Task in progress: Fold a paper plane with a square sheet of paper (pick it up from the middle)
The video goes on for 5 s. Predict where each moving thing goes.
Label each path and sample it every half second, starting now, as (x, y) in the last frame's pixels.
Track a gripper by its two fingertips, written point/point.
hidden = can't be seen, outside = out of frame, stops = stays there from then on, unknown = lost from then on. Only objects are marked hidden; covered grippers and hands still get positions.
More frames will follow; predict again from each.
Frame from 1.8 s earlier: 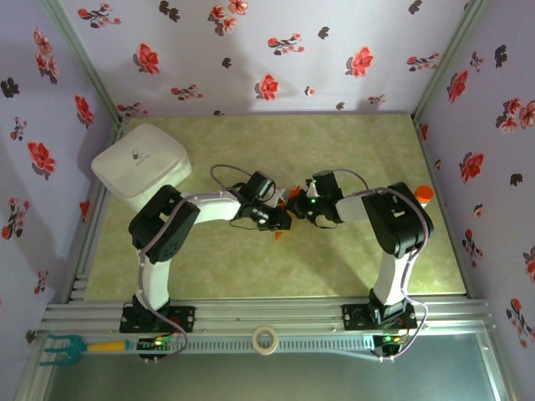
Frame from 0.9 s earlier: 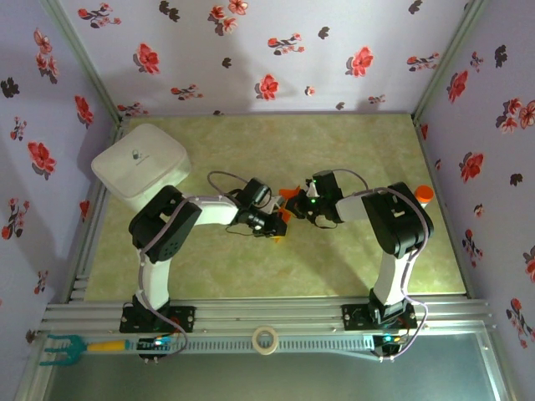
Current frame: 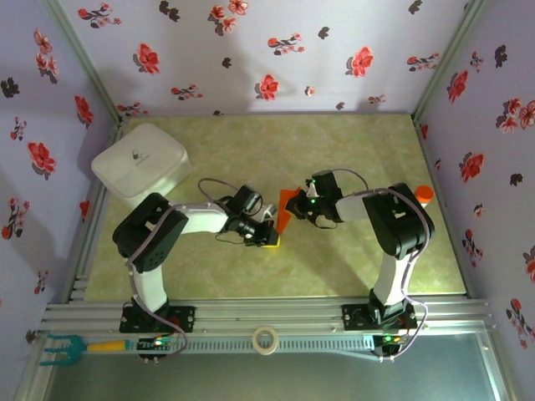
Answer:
robot's left gripper: (279, 245)/(279, 245) (287, 222)/(287, 222) (291, 221)/(291, 221) (286, 225)/(286, 225) (281, 235)/(282, 235) stops
robot's right gripper: (286, 209)/(287, 209) (286, 209)/(287, 209) (287, 209)/(287, 209) (287, 209)/(288, 209) (293, 204)/(293, 205) (282, 218)/(282, 218) (289, 213)/(290, 213) (298, 206)/(298, 206) (307, 199)/(307, 199) (299, 195)/(299, 196) (288, 212)/(288, 212)

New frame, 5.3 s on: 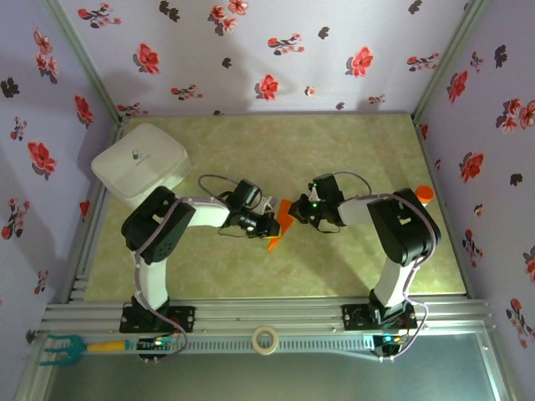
robot's left gripper: (281, 235)/(281, 235) (290, 221)/(290, 221) (285, 231)/(286, 231) (281, 234)/(282, 234) (282, 240)/(283, 239) (276, 242)/(278, 242) (270, 247)/(271, 247) (275, 236)/(275, 236) (279, 241)/(281, 241) (270, 253)/(271, 253) (272, 240)/(272, 240)

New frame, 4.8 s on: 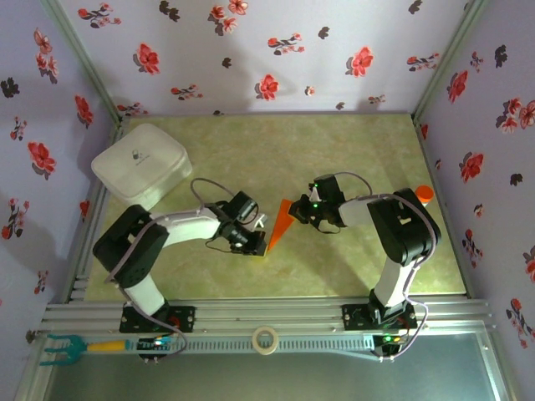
robot's left gripper: (264, 255)/(265, 255) (286, 226)/(287, 226) (284, 233)/(285, 233) (283, 235)/(283, 235) (283, 234)/(283, 234) (280, 235)/(281, 235) (279, 234)/(279, 234) (251, 222)/(256, 221) (239, 222)/(245, 221) (249, 219)/(256, 217) (281, 221)/(282, 221)
robot's right gripper: (290, 213)/(290, 214) (290, 213)/(290, 213) (293, 212)/(293, 213) (288, 213)/(288, 214) (306, 199)/(306, 200) (286, 201)/(286, 201) (286, 217)/(287, 217) stops

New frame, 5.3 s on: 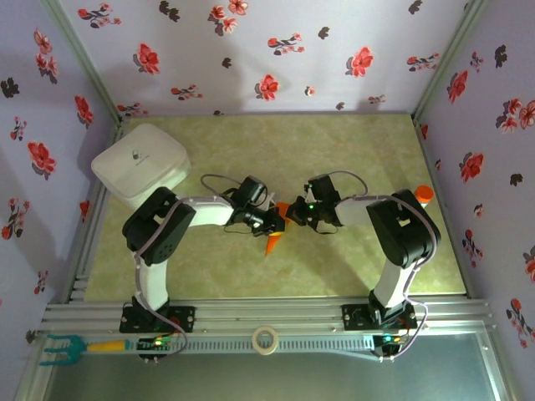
robot's left gripper: (286, 231)/(287, 231) (273, 245)/(274, 245) (263, 247)/(263, 247) (260, 223)/(261, 223) (260, 225)/(268, 223) (265, 230)/(271, 229) (266, 231)/(271, 230) (268, 233)/(273, 231) (271, 235)/(275, 234) (275, 237)/(279, 236) (278, 238)/(279, 238)
robot's right gripper: (287, 216)/(287, 216) (287, 216)/(287, 216) (288, 216)/(288, 216) (292, 211)/(292, 212) (297, 220)/(297, 221) (295, 221)/(296, 222) (290, 225)/(291, 226) (289, 225)/(290, 226) (288, 231)/(288, 231) stops

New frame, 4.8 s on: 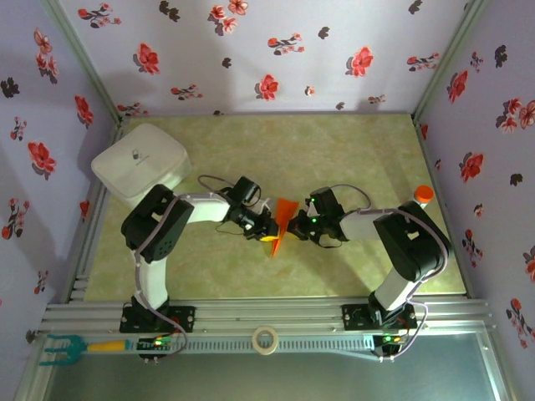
orange folded paper: (283, 222) (268, 212) (257, 214) (255, 218) (255, 218) (259, 217) (268, 213) stops
robot's left gripper: (278, 239)/(280, 238) (272, 223)/(272, 223) (253, 228)/(254, 228) (251, 230)/(254, 231) (251, 231)/(255, 232) (251, 232)/(257, 233) (259, 226)/(270, 227) (263, 223)/(275, 222) (263, 219)/(277, 218) (242, 205)/(256, 202) (242, 203)/(253, 199)
robot's right gripper: (286, 231)/(287, 231) (291, 228)/(292, 228) (293, 223)/(294, 223) (293, 223)/(294, 223) (293, 223)/(294, 224) (293, 223)/(294, 224) (301, 219)/(302, 220) (311, 219)/(312, 219) (315, 218)/(317, 219) (342, 195)/(353, 199) (326, 198)/(333, 203)

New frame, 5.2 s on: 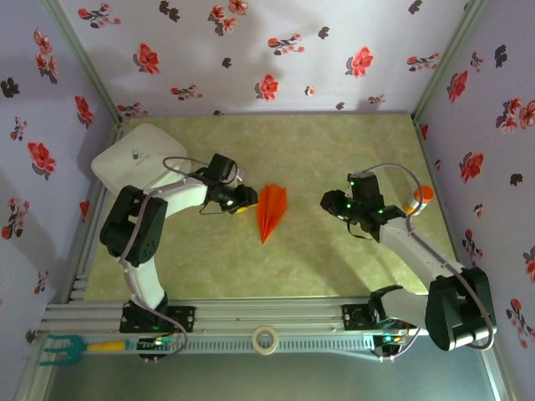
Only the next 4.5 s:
robot's left gripper: (248, 207)/(257, 203) (258, 202)/(259, 202) (256, 203)/(256, 203) (254, 208)/(254, 207) (252, 212)/(255, 210) (237, 204)/(246, 200) (153, 190)/(185, 186) (140, 192)/(170, 189) (140, 187)/(170, 182) (143, 184)/(172, 181)
robot's right gripper: (324, 201)/(332, 205) (324, 203)/(331, 208) (323, 204)/(330, 208) (323, 204)/(330, 208) (323, 204)/(331, 208) (336, 197)/(353, 204) (356, 187)/(386, 190) (360, 186)/(389, 190) (364, 184)/(393, 192) (365, 184)/(393, 192)

